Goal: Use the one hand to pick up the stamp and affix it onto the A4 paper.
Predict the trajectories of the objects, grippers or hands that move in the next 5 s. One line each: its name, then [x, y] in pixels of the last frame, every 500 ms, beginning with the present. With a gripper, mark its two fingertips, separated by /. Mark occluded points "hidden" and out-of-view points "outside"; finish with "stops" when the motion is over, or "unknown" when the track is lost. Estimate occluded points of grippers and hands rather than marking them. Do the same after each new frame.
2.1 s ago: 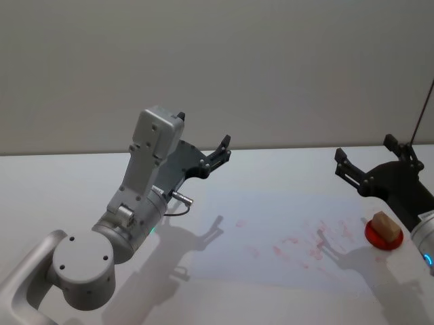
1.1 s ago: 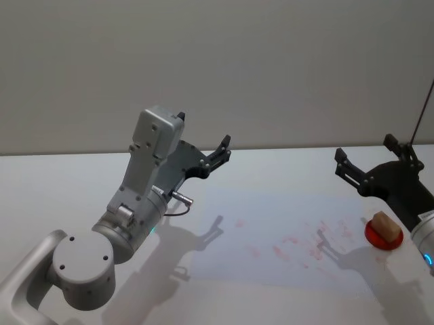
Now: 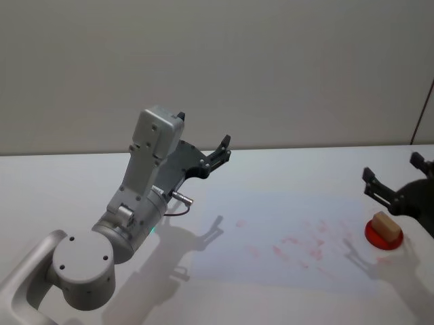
wooden stamp: [386, 227] [386, 227] [386, 227] [386, 227] [386, 227] [386, 227] [386, 227] [384, 227] [373, 217] [340, 211] [302, 228]
robot's right gripper: [366, 175]/[411, 160] [388, 200]/[430, 182] [392, 215]/[431, 196] [384, 226]/[422, 207] [375, 234]/[411, 215] [369, 236]/[406, 218] [370, 232]/[394, 220] [377, 229]/[386, 225] [370, 218]/[379, 213] [336, 210]/[345, 205] [289, 237]/[296, 230]

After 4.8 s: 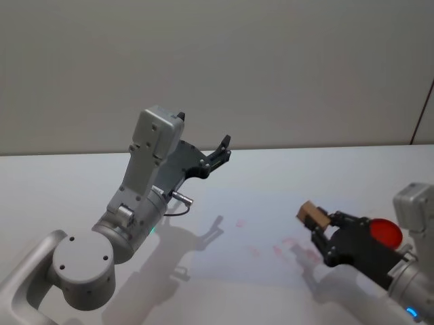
wooden stamp: [313, 217] [284, 245] [268, 262] [271, 260] [276, 261] [283, 261] [284, 263] [284, 264] [297, 246] [309, 228] [321, 209]
robot's right gripper: [308, 222]/[316, 216] [270, 257]/[277, 249] [261, 270]/[268, 261] [265, 265]/[272, 257] [271, 266]/[278, 258] [278, 265]/[285, 258] [280, 267]/[287, 260] [279, 269]/[286, 262] [271, 252]/[278, 245] [269, 224]/[277, 218] [313, 213]/[322, 207]

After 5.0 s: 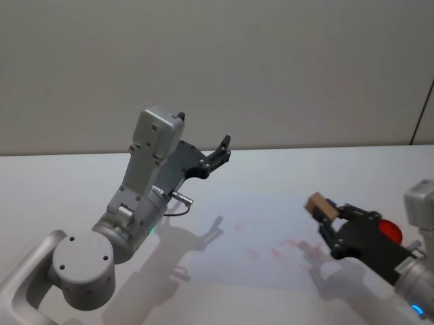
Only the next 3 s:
wooden stamp: [321, 209] [374, 218] [401, 225] [402, 229] [394, 229] stops
robot's right gripper: [313, 213]/[322, 207] [373, 221]/[381, 215] [398, 230]/[407, 225] [394, 233]/[403, 228] [387, 230]/[396, 226] [385, 226]/[394, 222] [376, 229]/[395, 218]

